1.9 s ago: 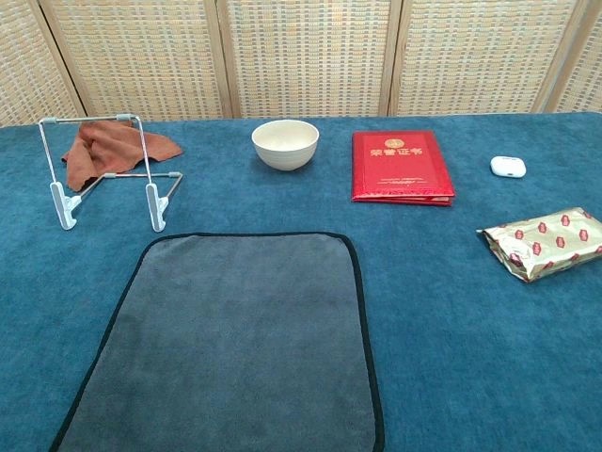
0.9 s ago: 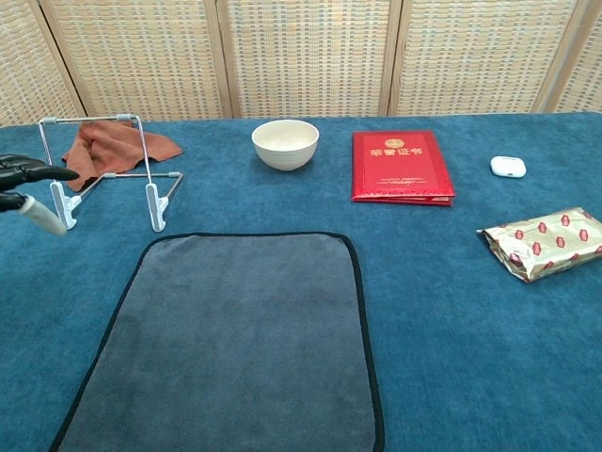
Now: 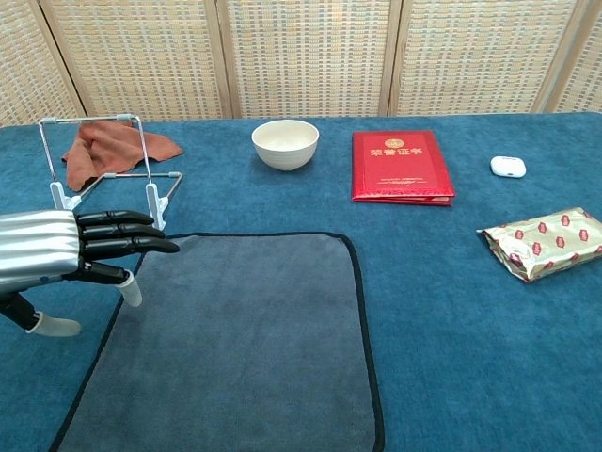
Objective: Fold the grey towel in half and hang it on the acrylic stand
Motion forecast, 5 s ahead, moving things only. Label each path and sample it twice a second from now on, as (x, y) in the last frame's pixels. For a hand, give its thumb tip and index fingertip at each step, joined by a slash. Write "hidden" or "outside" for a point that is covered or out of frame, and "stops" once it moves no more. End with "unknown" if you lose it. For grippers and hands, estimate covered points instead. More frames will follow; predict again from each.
grey and blue towel: (231, 350) (231, 350) (231, 350) (231, 350) (232, 350) (234, 349) (255, 349) (275, 348) (285, 347) stops
five-fingered robot hand: (78, 329)/(136, 304) (91, 327)/(145, 305) (105, 322)/(150, 307) (114, 317)/(152, 308) (121, 314)/(135, 314) (133, 301)/(144, 302) (188, 288)/(200, 289) (246, 283)/(258, 283) (285, 290)/(298, 291) (304, 300)/(357, 279) (291, 293)/(386, 233)

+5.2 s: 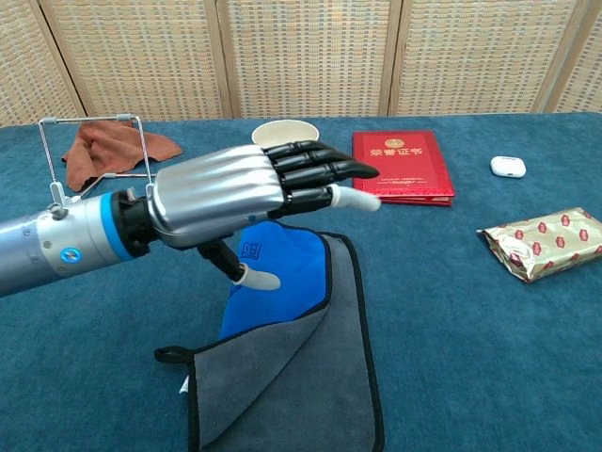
five-fingered robot hand: (278, 282)/(379, 204) (164, 334)/(226, 302) (141, 373)/(201, 346) (171, 369)/(224, 348) (196, 361)/(233, 351) (205, 364)/(222, 360) (208, 354)/(220, 352) (243, 348)/(255, 349) (290, 369)/(383, 362) (299, 307)/(417, 248) (262, 228)/(335, 141)

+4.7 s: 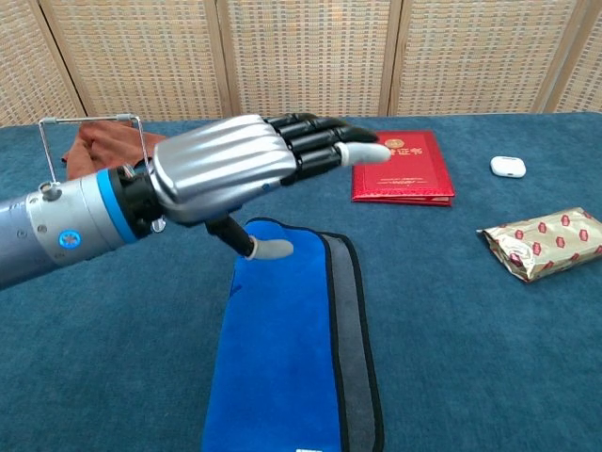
grey and blue towel: (294, 347) (294, 347) (294, 347) (294, 347) (294, 347) (294, 348) (294, 349) (294, 348) (294, 347) (294, 343) (291, 314)
five-fingered robot hand: (292, 249)/(388, 153) (240, 214)/(294, 134) (246, 227)/(279, 176) (251, 228)/(275, 190) (255, 234)/(273, 205) (257, 245)/(274, 220) (257, 249)/(268, 230) (255, 250)/(259, 234) (255, 251)/(256, 235) (259, 236)/(260, 222) (260, 194)/(262, 181)

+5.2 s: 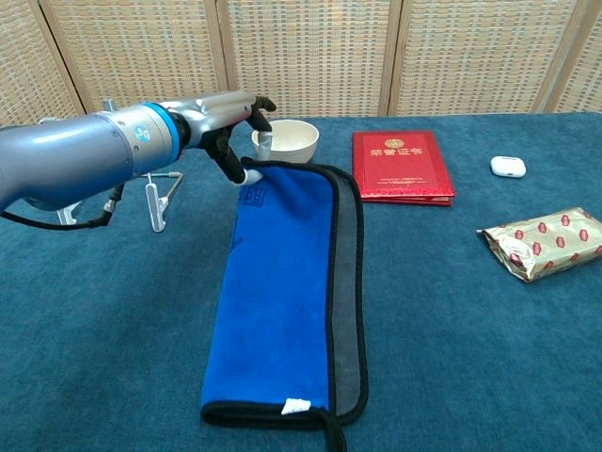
grey and blue towel: (289, 300) (268, 189) (226, 113) (162, 73) (136, 68) (80, 75) (77, 83) (75, 121) (75, 137) (78, 150) (84, 159)
five-fingered robot hand: (261, 175)/(262, 163) (231, 79)/(233, 67) (174, 11)/(178, 0) outside outside outside outside outside outside outside outside

